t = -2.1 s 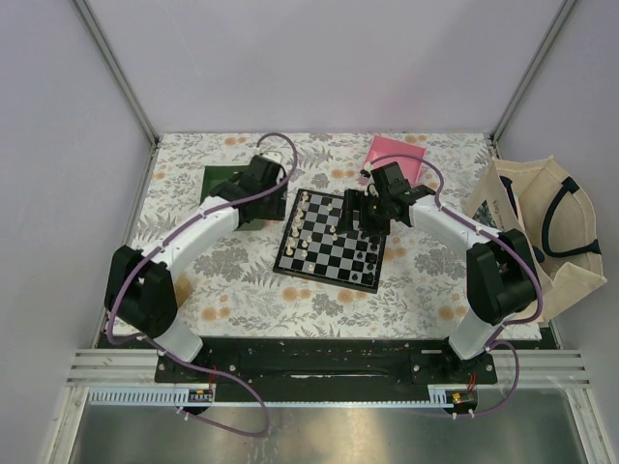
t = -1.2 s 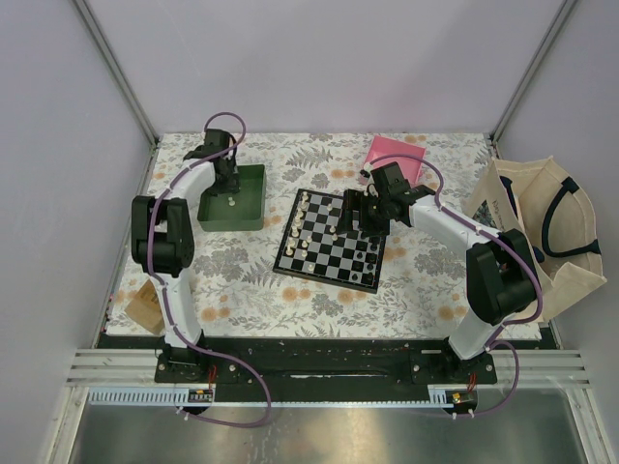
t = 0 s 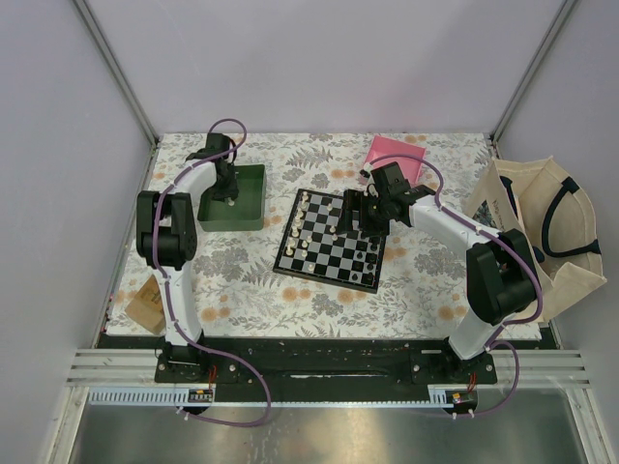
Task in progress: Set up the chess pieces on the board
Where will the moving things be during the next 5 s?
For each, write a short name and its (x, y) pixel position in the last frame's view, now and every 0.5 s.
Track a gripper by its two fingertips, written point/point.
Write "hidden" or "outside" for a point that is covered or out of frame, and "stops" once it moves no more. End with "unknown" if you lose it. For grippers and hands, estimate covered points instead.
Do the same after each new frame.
white chess piece: (231, 202) (231, 202) (231, 202) hidden hidden hidden hidden hidden hidden hidden (287, 261)
robot's left gripper: (224, 200)/(232, 199) (226, 200)/(231, 200) (229, 200)/(229, 200) (249, 180)/(250, 180) (273, 240)/(274, 240) (282, 259)/(282, 259) (285, 260)/(286, 260) (287, 258)/(288, 258) (286, 259)/(287, 259) (282, 257)/(290, 259) (272, 242)/(294, 247)

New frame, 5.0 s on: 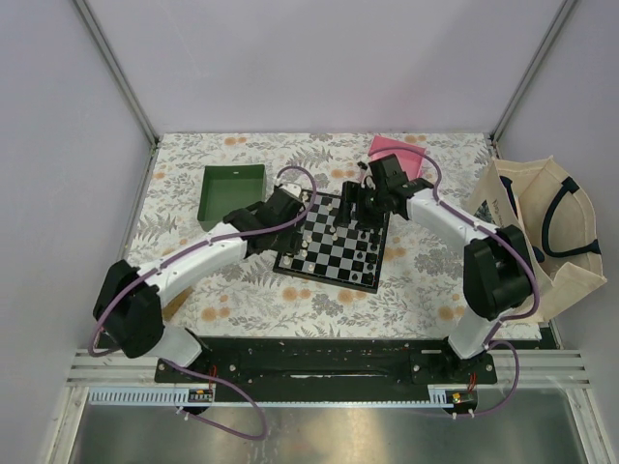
white pawn: (330, 207) (330, 207) (330, 207) (330, 207) (330, 207) (330, 207) (330, 206) (324, 203) (319, 200) stops
robot's left gripper: (270, 239)/(293, 245) (217, 225)/(253, 225) (208, 235)/(243, 235) stops
robot's right gripper: (334, 224)/(355, 227) (323, 207)/(340, 205) (325, 205)/(335, 204) (327, 209)/(334, 207) (327, 206)/(333, 205) (326, 205)/(332, 203) (328, 206)/(330, 205) (322, 199)/(323, 199) (318, 198)/(320, 198) (316, 197)/(317, 197) (312, 198)/(318, 197)

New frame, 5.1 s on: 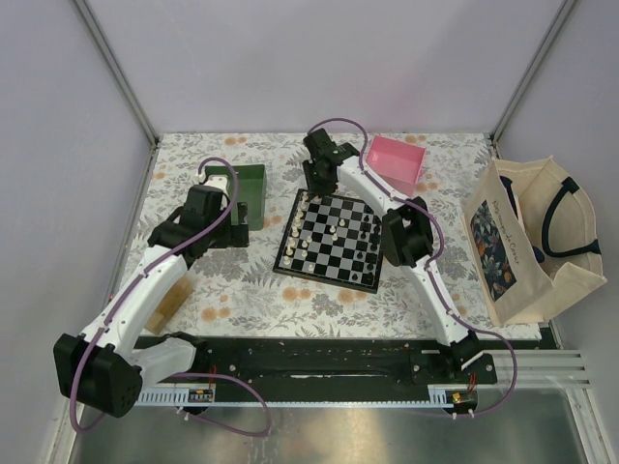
white pawn: (341, 222) (341, 222) (341, 222) (341, 222) (341, 222) (340, 218) (339, 213) (330, 210) (319, 210) (315, 208) (314, 207)
robot's right gripper: (311, 198)/(318, 197) (323, 191)/(333, 189) (337, 217)/(346, 216) (337, 221)/(345, 219) (340, 221)/(346, 220) (341, 223)/(345, 222) (339, 216)/(341, 216) (324, 208)/(326, 207) (318, 209)/(320, 209) (315, 209)/(317, 208) (313, 209)/(317, 208)

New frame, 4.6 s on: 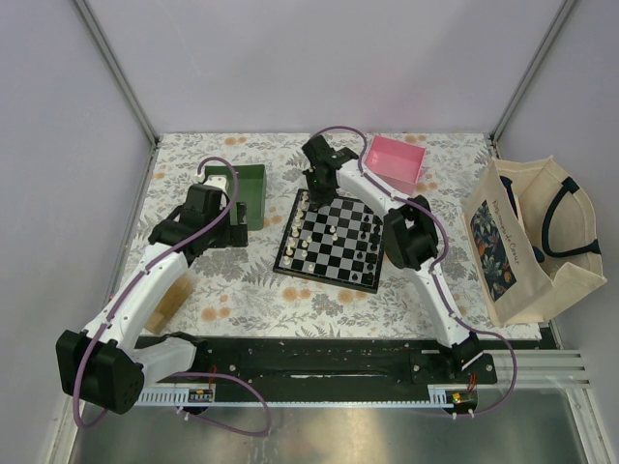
white pawn: (333, 229) (333, 229) (333, 229) (333, 229) (333, 229) (333, 229) (332, 229) (330, 227) (320, 219) (316, 216) (314, 216)
robot's right gripper: (314, 209)/(316, 208) (312, 209)/(318, 208) (317, 209)/(326, 207) (326, 221)/(335, 220) (326, 227)/(335, 225) (328, 227)/(334, 226) (329, 227)/(333, 226) (328, 223)/(330, 222) (317, 213)/(319, 213) (313, 212)/(315, 212) (310, 214)/(315, 213)

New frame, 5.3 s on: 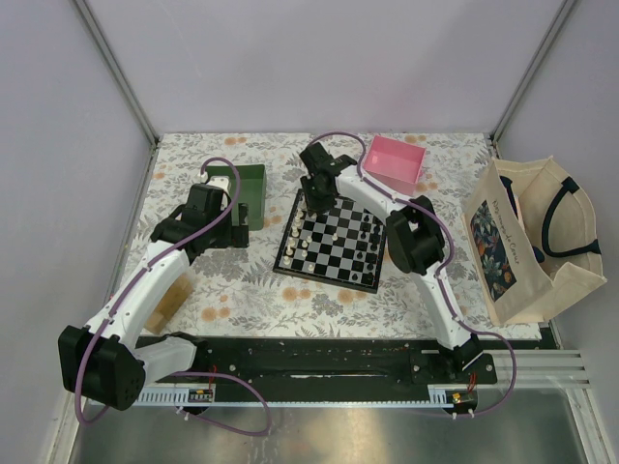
white pawn: (335, 237) (335, 237) (335, 237) (335, 237) (335, 237) (331, 235) (323, 230) (315, 226) (310, 224) (310, 224) hidden
robot's right gripper: (310, 215)/(317, 214) (327, 229)/(335, 228) (328, 234)/(336, 232) (330, 234)/(335, 233) (332, 235)/(337, 235) (327, 224)/(328, 224) (318, 223)/(320, 222) (312, 221)/(313, 221) (308, 223)/(312, 222) (309, 225)/(317, 224) (307, 230)/(315, 229)

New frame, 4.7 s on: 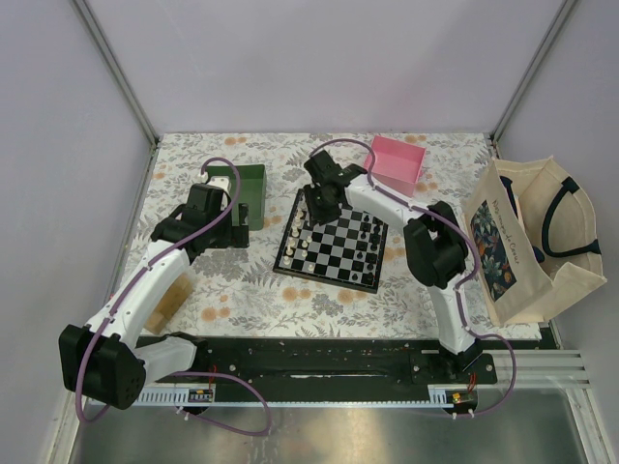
robot's right gripper: (311, 226)/(319, 224) (305, 231)/(313, 230) (306, 233)/(312, 232) (307, 236)/(312, 235) (308, 235)/(310, 234) (305, 232)/(307, 231) (304, 232)/(309, 231) (310, 236)/(317, 235) (305, 251)/(314, 249) (305, 263)/(313, 261) (306, 266)/(313, 264)

